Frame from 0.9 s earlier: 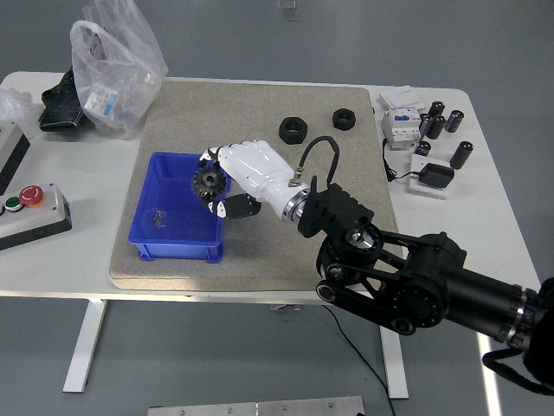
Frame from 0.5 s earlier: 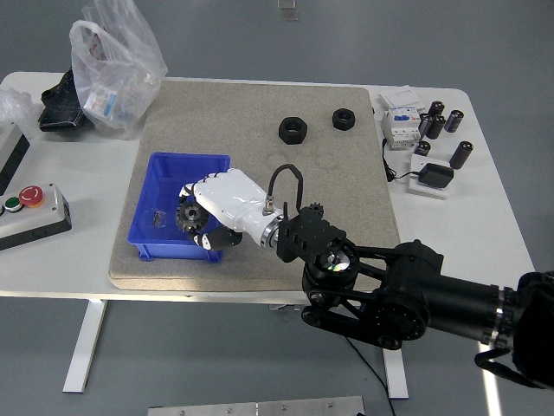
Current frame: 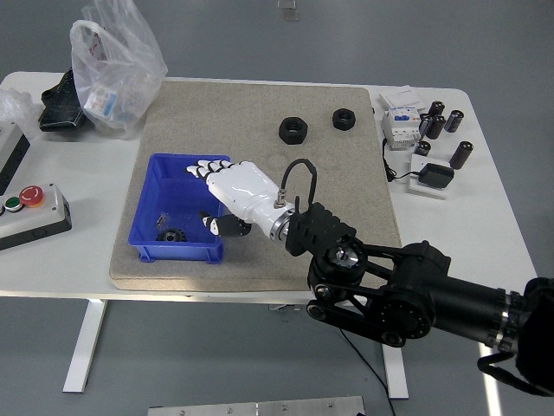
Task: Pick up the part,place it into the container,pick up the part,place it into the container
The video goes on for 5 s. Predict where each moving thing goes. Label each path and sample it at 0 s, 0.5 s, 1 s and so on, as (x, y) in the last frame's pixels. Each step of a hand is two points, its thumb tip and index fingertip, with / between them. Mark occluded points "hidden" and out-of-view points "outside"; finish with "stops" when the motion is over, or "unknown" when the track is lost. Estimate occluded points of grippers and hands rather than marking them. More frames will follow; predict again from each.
small black gear: hidden (315, 211) (315, 211) (306, 208) (261, 193) (205, 194) (169, 209) (164, 204) stops
white five-fingered robot hand: (201, 214)/(187, 169) (306, 198)/(305, 157) (298, 227)/(311, 186) (303, 219)/(307, 197) (262, 203)/(260, 182) (210, 204)/(203, 183) (203, 205)/(186, 172) (240, 179)/(235, 152) (290, 154)/(300, 129) (325, 145)/(340, 122) (336, 153)/(345, 134)

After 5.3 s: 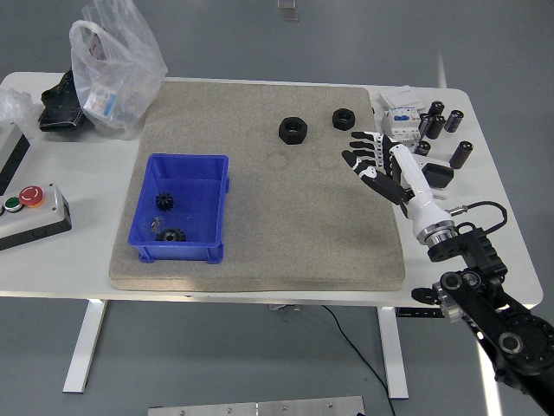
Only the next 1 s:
white five-fingered robot hand: (344, 153)/(351, 134) (370, 151)/(377, 135) (383, 147)/(385, 138)

